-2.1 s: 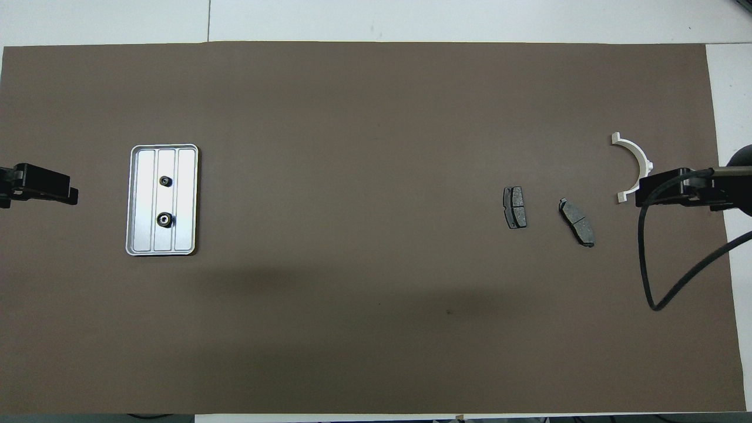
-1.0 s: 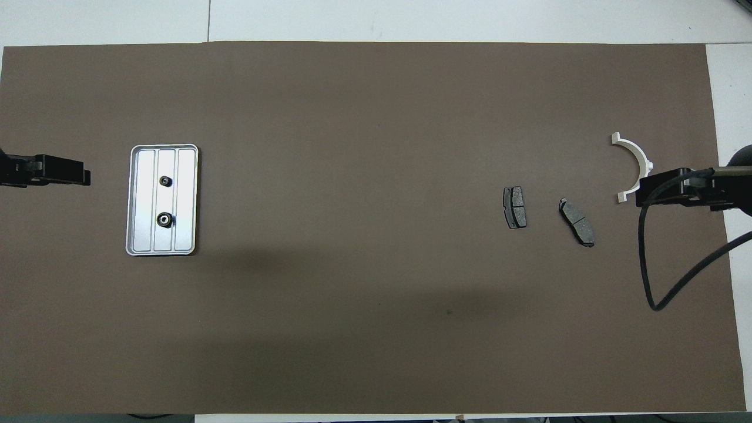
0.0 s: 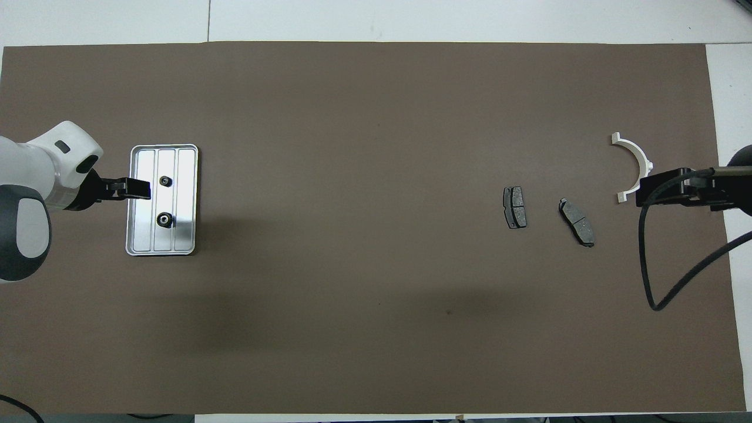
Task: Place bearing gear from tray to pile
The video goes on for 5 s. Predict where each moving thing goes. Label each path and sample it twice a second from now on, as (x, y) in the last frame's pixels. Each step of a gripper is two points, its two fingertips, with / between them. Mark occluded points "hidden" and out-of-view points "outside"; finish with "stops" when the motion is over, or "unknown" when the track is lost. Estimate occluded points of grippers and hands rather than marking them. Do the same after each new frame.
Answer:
large black bearing gear: (165, 220) (165, 220) (165, 220) (165, 220) (165, 220) (143, 192) (224, 176) hidden hidden hidden hidden
robot's left gripper: (141, 190)/(94, 194) (157, 208)/(114, 211) (168, 214)/(126, 217) (176, 211)/(136, 214) (174, 211)/(153, 212) (157, 197)/(141, 198) (222, 151)/(204, 154) (326, 173)/(310, 176) (329, 168)/(314, 172) (330, 179)/(316, 183) (338, 182)/(316, 189)
robot's right gripper: (712, 202)/(642, 198) (711, 202)/(641, 198) (697, 200)/(630, 197) (651, 193)/(593, 190) (604, 181)/(553, 176) (593, 180)/(544, 175) (594, 180)/(546, 175) (595, 180)/(547, 175) (592, 180)/(543, 176) (578, 183)/(530, 176) (556, 187)/(509, 179)

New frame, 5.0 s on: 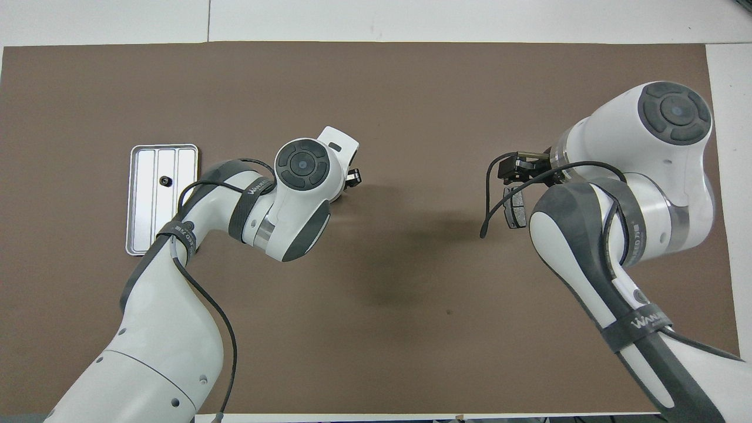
small black bearing gear: (166, 181) (166, 181) (166, 181) (166, 181) (166, 181) (166, 181) (166, 181) (166, 181) (130, 152) (120, 136) (184, 140)
robot's left gripper: (338, 183)/(317, 189) (223, 127)/(174, 135) (115, 138)/(66, 143) (157, 165)/(114, 170) (171, 170)/(130, 174) (177, 181)/(140, 185) (178, 179)/(144, 182) (167, 179)/(157, 180) (138, 149)/(126, 150) (123, 131)/(111, 133) (198, 136)/(186, 138)
robot's right gripper: (556, 187)/(509, 179) (548, 190)/(501, 180) (490, 210)/(443, 198) (431, 217)/(388, 202) (380, 215)/(342, 198) (362, 210)/(325, 193) (360, 208)/(324, 193) (359, 208)/(326, 194) (348, 201)/(335, 195) (354, 198)/(341, 192) (461, 150)/(443, 147)

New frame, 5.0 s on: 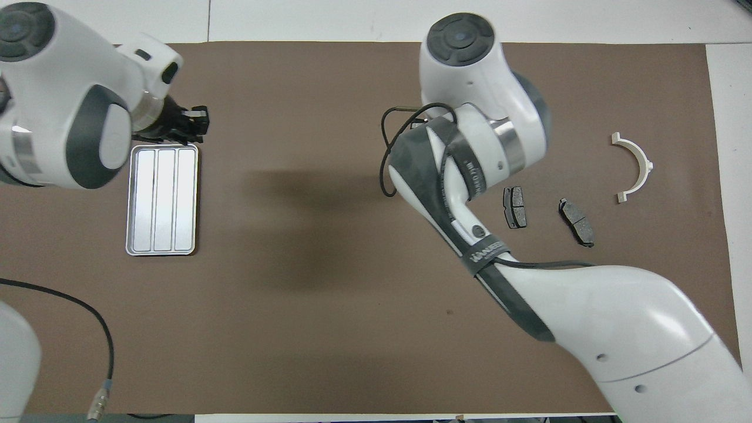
small black bearing gear: (184, 140) hidden hidden hidden hidden hidden (347, 196) (347, 196) hidden hidden hidden
robot's left gripper: (194, 135)/(182, 137) (329, 170)/(317, 173) (351, 182)/(341, 184) (349, 191)/(339, 194) (349, 193)/(338, 196) (333, 163)/(289, 176) (69, 114)/(4, 131) outside (55, 168)/outside (66, 196)/outside (81, 200)/(12, 204)
robot's right gripper: (458, 150)/(441, 148) (570, 122)/(551, 125) (577, 132)/(562, 135) (572, 140)/(557, 143) (574, 140)/(554, 144) (574, 136)/(533, 144) (453, 176)/(410, 163) (382, 205)/(344, 188) (370, 204)/(334, 188) (367, 203)/(337, 189) (354, 196)/(344, 191)

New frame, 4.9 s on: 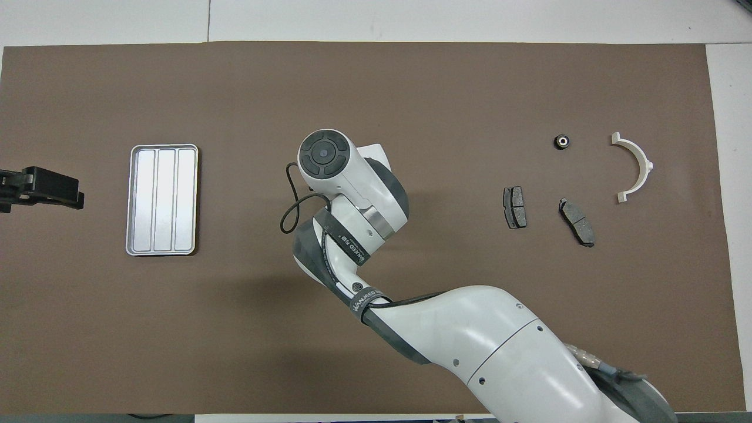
robot's left gripper: (81, 200)/(13, 204) (68, 200)/outside (66, 198)/outside (84, 193)/(15, 195) (84, 192)/(15, 195) (90, 191)/(21, 193) (105, 180)/(39, 181) (109, 184)/(44, 184) (105, 182)/(40, 183) (102, 176)/(36, 178) (98, 173)/(33, 175)
robot's right gripper: (356, 196)/(344, 191) (367, 192)/(358, 188) (487, 138)/(475, 137) (545, 130)/(533, 131) (534, 139)/(523, 140) (531, 142)/(521, 143) (544, 140)/(509, 144) (547, 139)/(508, 143) (576, 134)/(530, 137) (629, 153)/(573, 154) (694, 207)/(623, 208)

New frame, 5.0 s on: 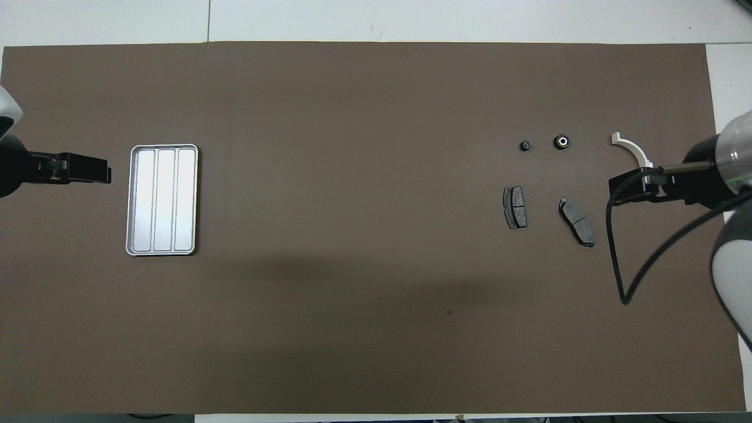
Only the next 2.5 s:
robot's left gripper: (99, 173)/(33, 175) (95, 173)/(30, 175) (95, 174)/(30, 176) (96, 180)/(31, 182) (100, 194)/(35, 195) (101, 201)/(36, 203)
robot's right gripper: (693, 206)/(622, 207) (706, 224)/(633, 225) (710, 229)/(635, 231) (707, 230)/(632, 232) (697, 232)/(623, 234) (694, 229)/(622, 231)

